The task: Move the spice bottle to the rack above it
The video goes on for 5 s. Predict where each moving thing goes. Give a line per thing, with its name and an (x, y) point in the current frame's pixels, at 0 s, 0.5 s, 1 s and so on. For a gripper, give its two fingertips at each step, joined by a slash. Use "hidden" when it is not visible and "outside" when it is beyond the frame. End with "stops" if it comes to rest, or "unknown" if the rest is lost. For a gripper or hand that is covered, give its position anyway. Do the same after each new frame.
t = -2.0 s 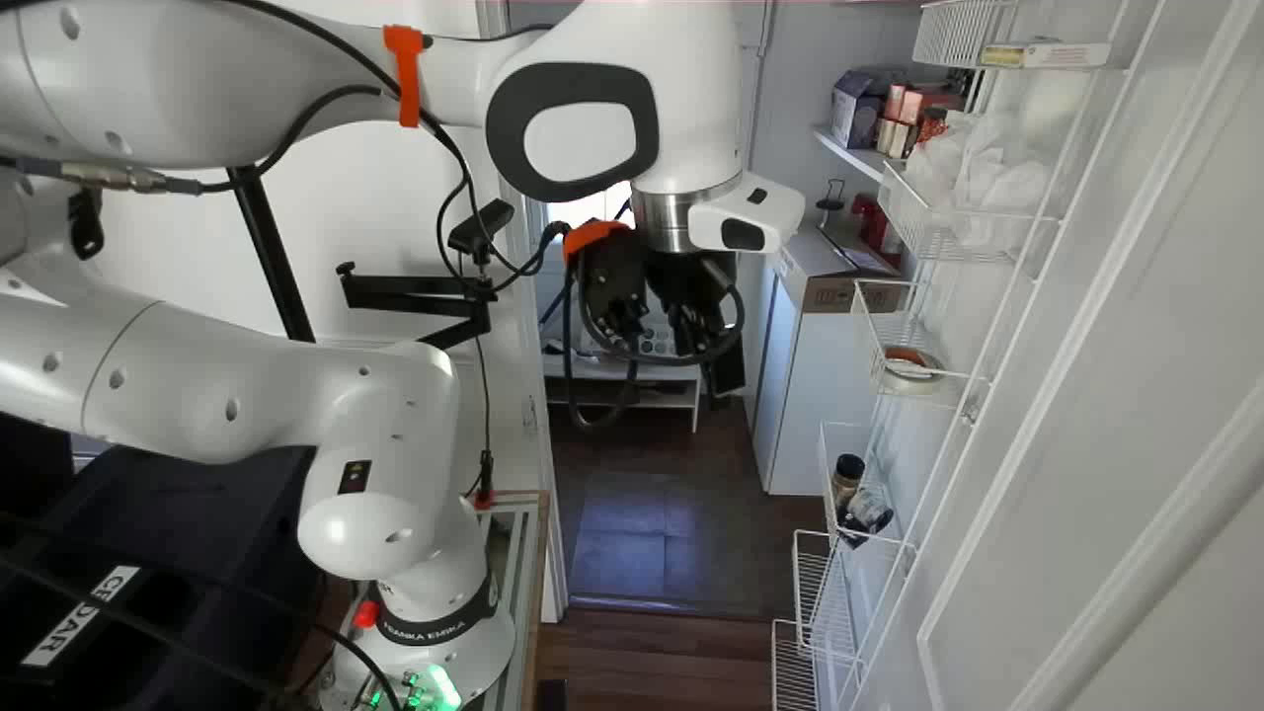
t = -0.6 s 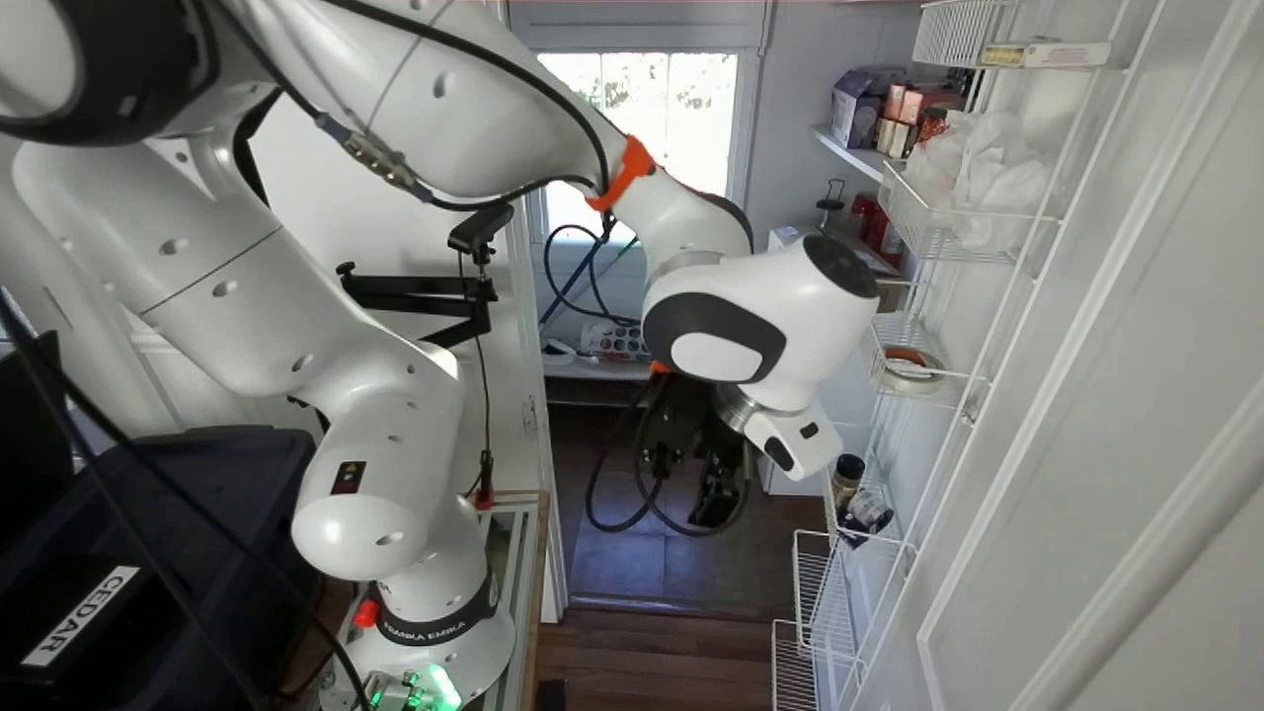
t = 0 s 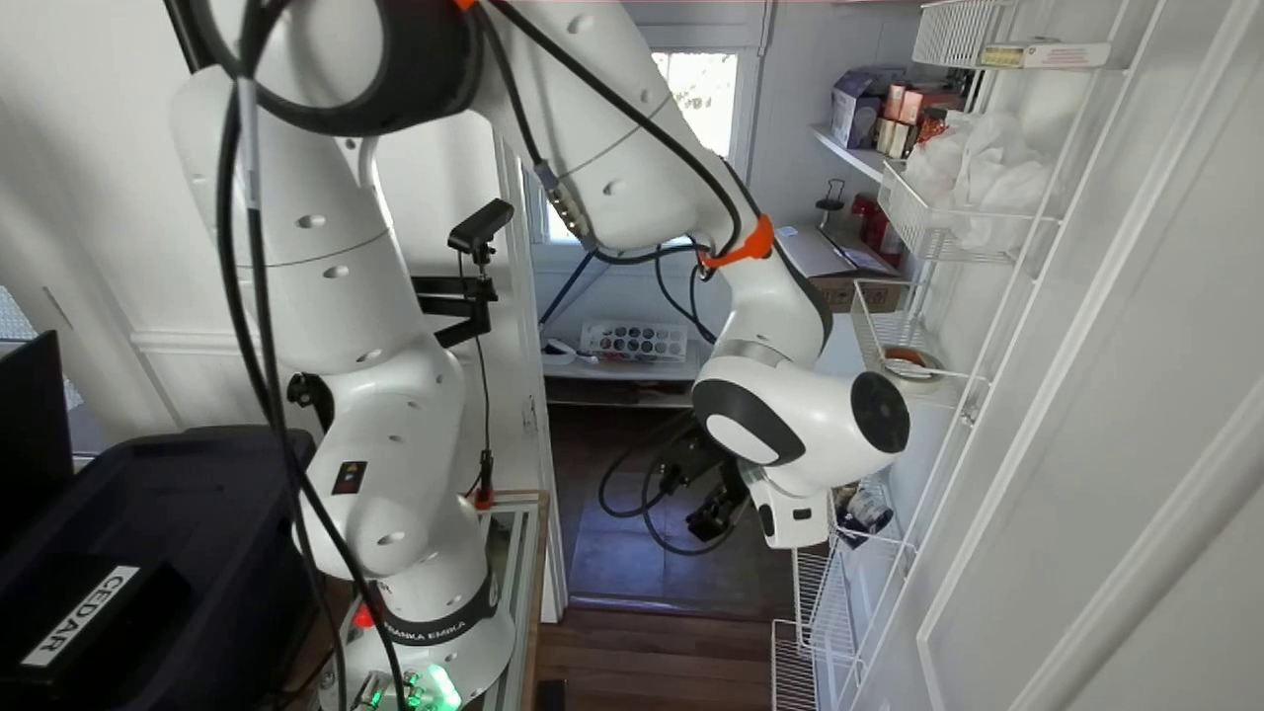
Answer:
gripper: (693, 524)/(722, 476) (695, 523)/(728, 479) (684, 527)/(720, 488) (701, 508)/(748, 484) (751, 485)/(806, 478) (760, 483)/(815, 478) (763, 486)/(818, 489) (783, 463)/(837, 474) (796, 463)/(850, 477) (800, 460)/(852, 476) (812, 455)/(862, 475)

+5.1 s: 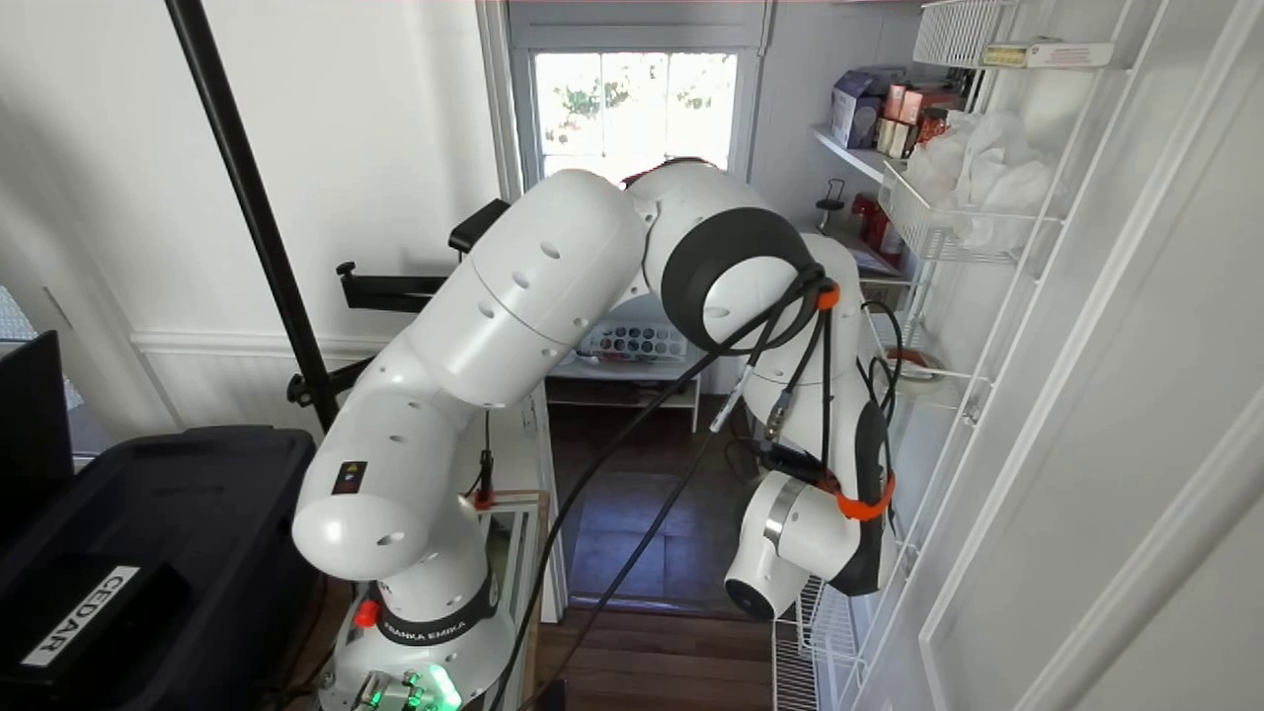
gripper: (814, 455)/(865, 475) (827, 455)/(871, 474) (837, 458)/(863, 469) (837, 458)/(863, 469) (833, 442)/(862, 449) (811, 449)/(841, 451) (800, 459)/(831, 458) (803, 459)/(835, 458) (821, 438)/(854, 436) (852, 404)/(890, 401) (843, 369)/(881, 366)

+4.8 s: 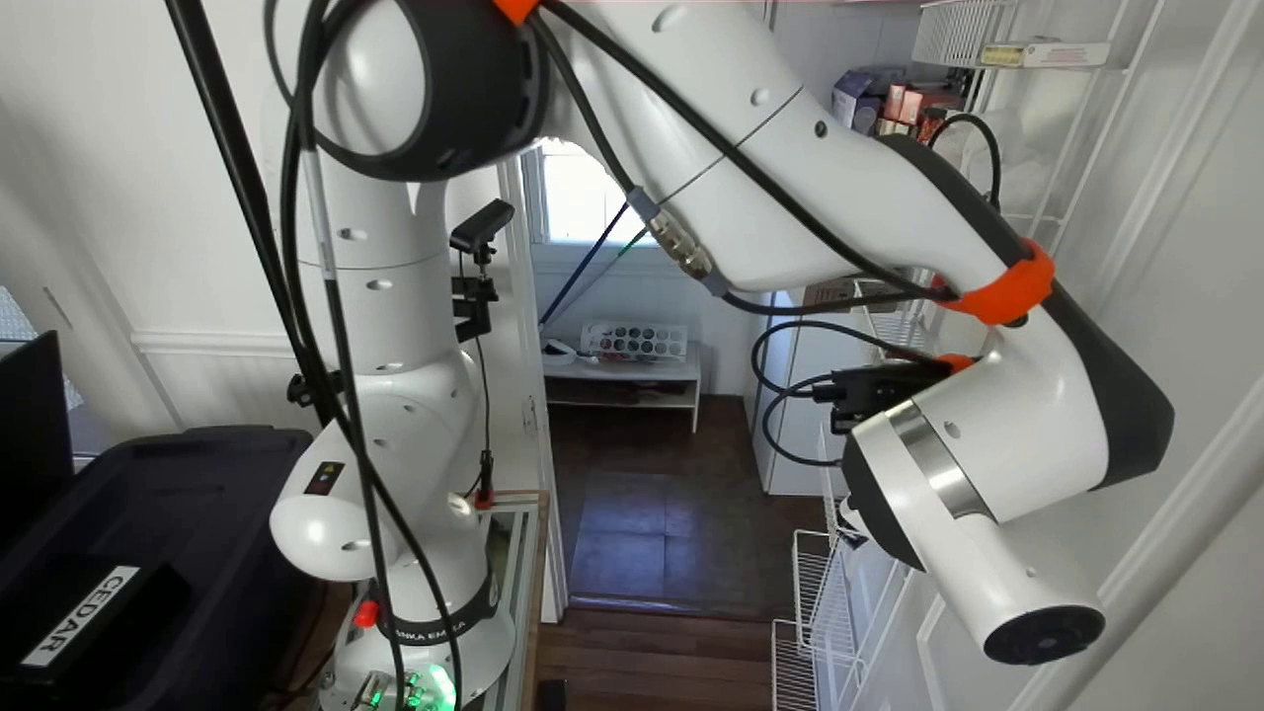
gripper: (849, 382)/(887, 379) (839, 343)/(878, 339) (837, 300)/(876, 295) (853, 265)/(894, 261) (860, 280)/(900, 277) (874, 282)/(914, 281) (887, 284)/(927, 284) (894, 294)/(934, 295) (894, 310)/(933, 309) (879, 315)/(940, 312) (863, 320)/(937, 314)

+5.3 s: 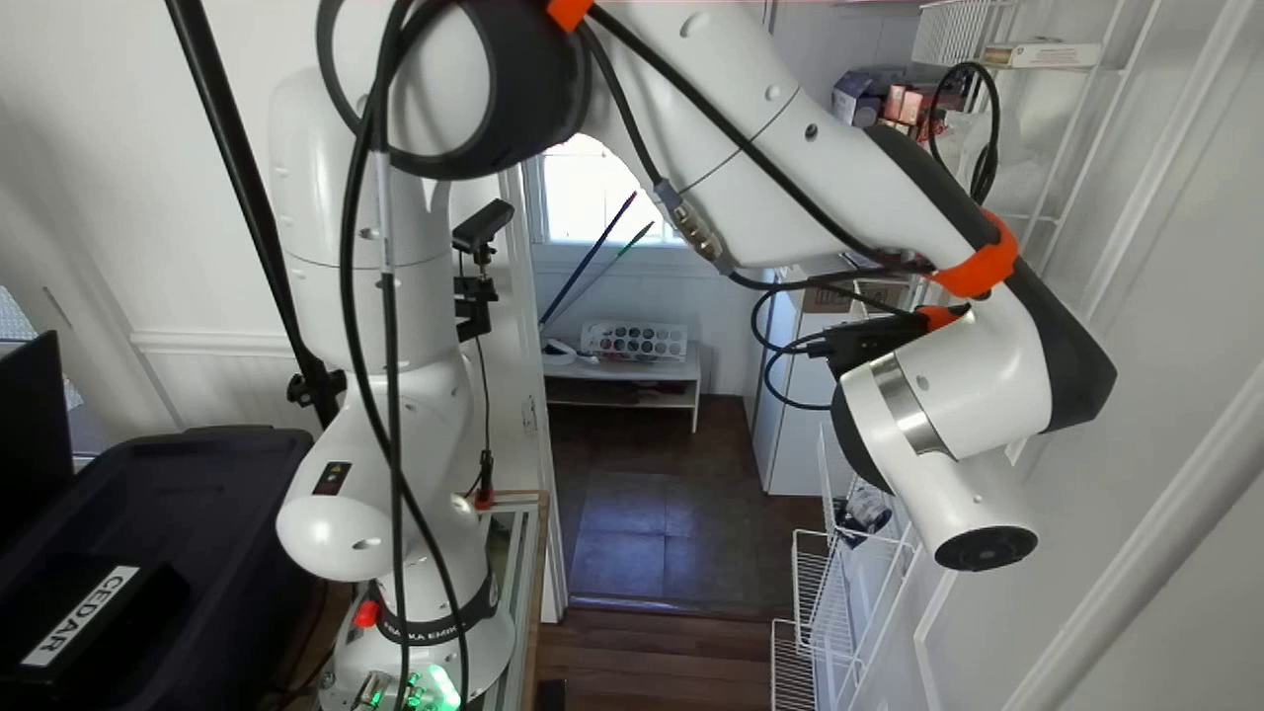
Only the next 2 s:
gripper: (843, 330)/(915, 319) (802, 356)/(867, 327) (806, 353)/(866, 301) (818, 355)/(859, 286) (862, 375)/(890, 296)

